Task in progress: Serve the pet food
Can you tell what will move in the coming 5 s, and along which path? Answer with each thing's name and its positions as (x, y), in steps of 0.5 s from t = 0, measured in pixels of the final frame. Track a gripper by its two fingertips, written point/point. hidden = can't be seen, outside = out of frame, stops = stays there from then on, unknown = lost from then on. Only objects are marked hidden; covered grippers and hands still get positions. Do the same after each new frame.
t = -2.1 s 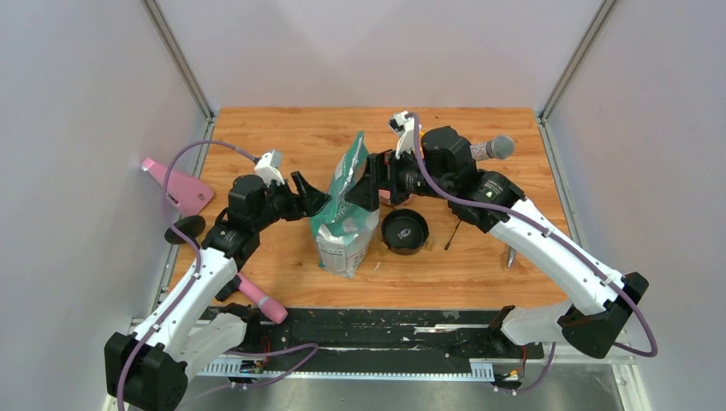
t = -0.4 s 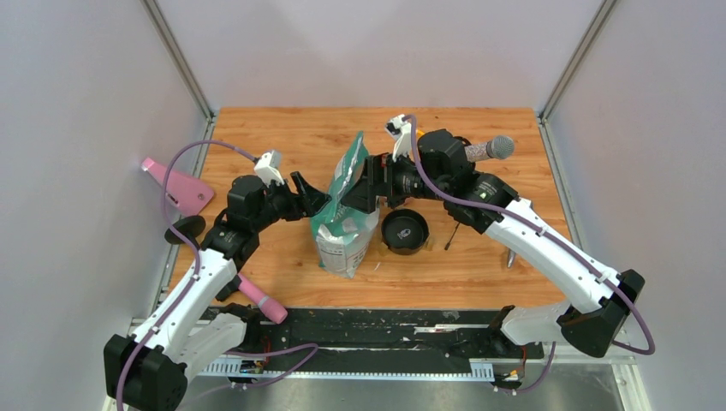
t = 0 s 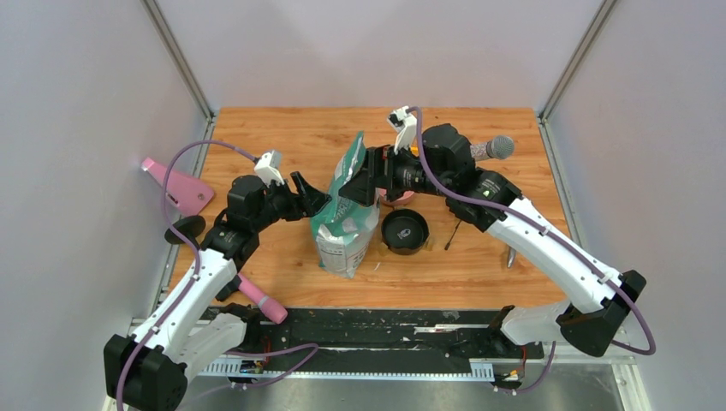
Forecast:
robot's left gripper: (311, 200)/(330, 197) (311, 200)/(330, 197) (310, 200)/(329, 197) (302, 178)/(321, 179) (320, 188)/(335, 189) (327, 188)/(340, 189) (328, 189)/(337, 190) (329, 191)/(337, 193) (335, 195)/(341, 197) stops
robot's right gripper: (340, 191)/(365, 182) (340, 196)/(366, 187) (338, 198)/(363, 192) (338, 202)/(360, 195) (337, 206)/(357, 198) (337, 207)/(357, 198) (337, 207)/(357, 197) (337, 207)/(357, 197) (338, 206)/(358, 196) (343, 200)/(368, 191) (344, 186)/(369, 182)

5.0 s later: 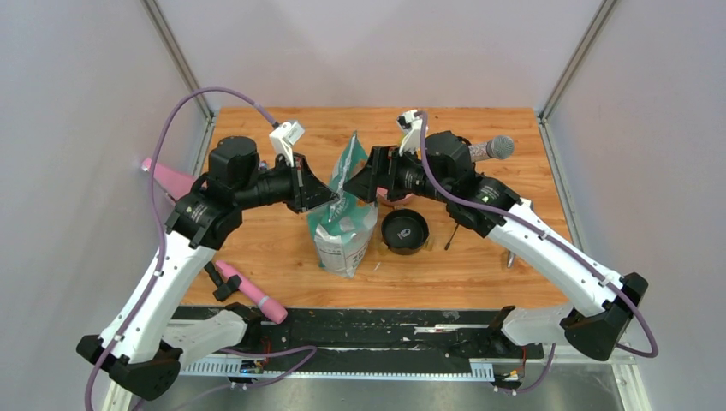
robot's right gripper: (344, 186)/(370, 181) (338, 191)/(355, 188) (341, 180)/(354, 180) (341, 182)/(349, 182) (341, 189)/(341, 189) (340, 192)/(345, 192) (339, 197)/(343, 196) (340, 195)/(341, 195) (340, 190)/(341, 190) (345, 191)/(355, 191) (344, 180)/(353, 179)

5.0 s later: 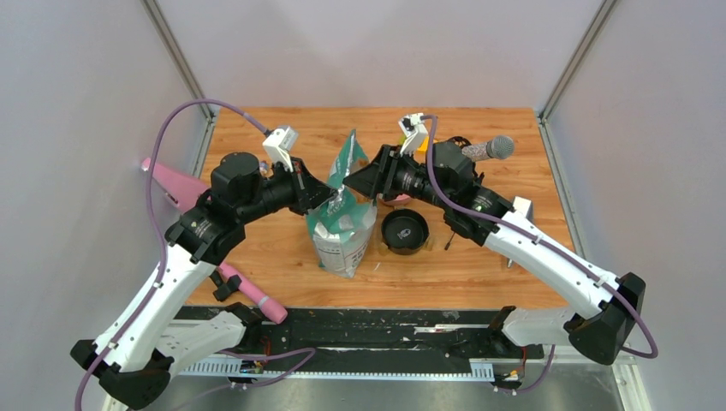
robot's left gripper: (337, 190)/(337, 190) (337, 190)/(337, 190) (339, 192)/(339, 192) (327, 182)/(339, 186) (327, 189)/(340, 191) (333, 195)/(338, 196) (335, 196)/(335, 196) (336, 198)/(336, 198) (336, 198)/(336, 198) (338, 198)/(338, 198) (315, 183)/(315, 183)
robot's right gripper: (344, 180)/(354, 179) (341, 184)/(342, 184) (347, 185)/(347, 184) (342, 176)/(342, 176) (340, 176)/(341, 175) (338, 177)/(339, 176) (333, 181)/(344, 173) (342, 193)/(347, 192) (338, 199)/(342, 198) (338, 199)/(339, 199) (345, 190)/(346, 189)

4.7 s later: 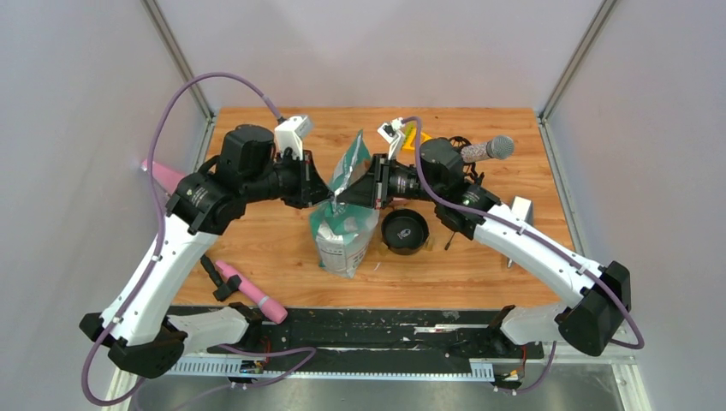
green pet food bag: (345, 210) (345, 210) (345, 209) (344, 209) (344, 209) (344, 209) (346, 210) (343, 201) (340, 190) (338, 182) (340, 180)
robot's left gripper: (334, 195)/(334, 195) (316, 181)/(316, 181) (327, 184)/(342, 191) (317, 178)/(335, 182) (294, 216)/(318, 230) (297, 222)/(321, 233) (328, 225)/(346, 230) (329, 208)/(329, 208) (299, 171)/(299, 171) (295, 154)/(300, 153) (259, 134)/(281, 119)
robot's right gripper: (338, 196)/(338, 196) (348, 194)/(348, 193) (334, 183)/(335, 182) (346, 144)/(347, 144) (376, 148)/(398, 110) (375, 189)/(373, 144) (364, 176)/(350, 140) (347, 159)/(346, 157) (344, 155)/(344, 154) (337, 157)/(338, 156) (323, 147)/(338, 129)

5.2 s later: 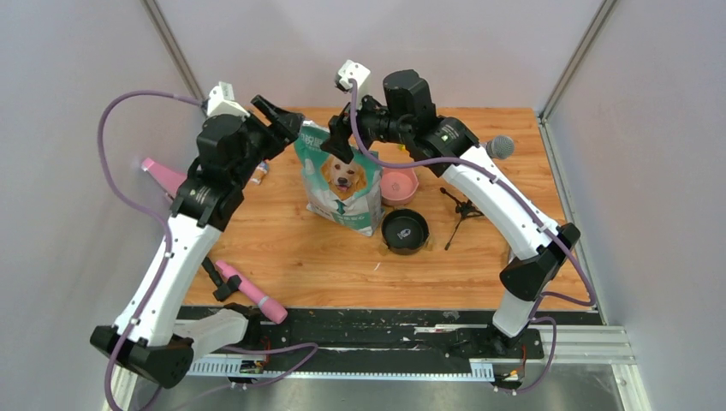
robot's left gripper: (281, 130)/(301, 115) (292, 130)/(304, 119) (295, 129)/(304, 121) (297, 127)/(301, 122) (300, 126)/(300, 126) (303, 128)/(303, 128) (302, 129)/(302, 129) (302, 130)/(302, 130) (303, 129)/(303, 129) (305, 132)/(305, 132) (305, 136)/(305, 136)
robot's right gripper: (322, 146)/(339, 123) (324, 144)/(342, 120) (325, 146)/(343, 122) (325, 144)/(343, 121) (320, 134)/(339, 111) (312, 132)/(323, 119) (305, 132)/(314, 120) (302, 125)/(303, 123) (298, 124)/(304, 116) (296, 126)/(303, 116) (300, 132)/(301, 130)

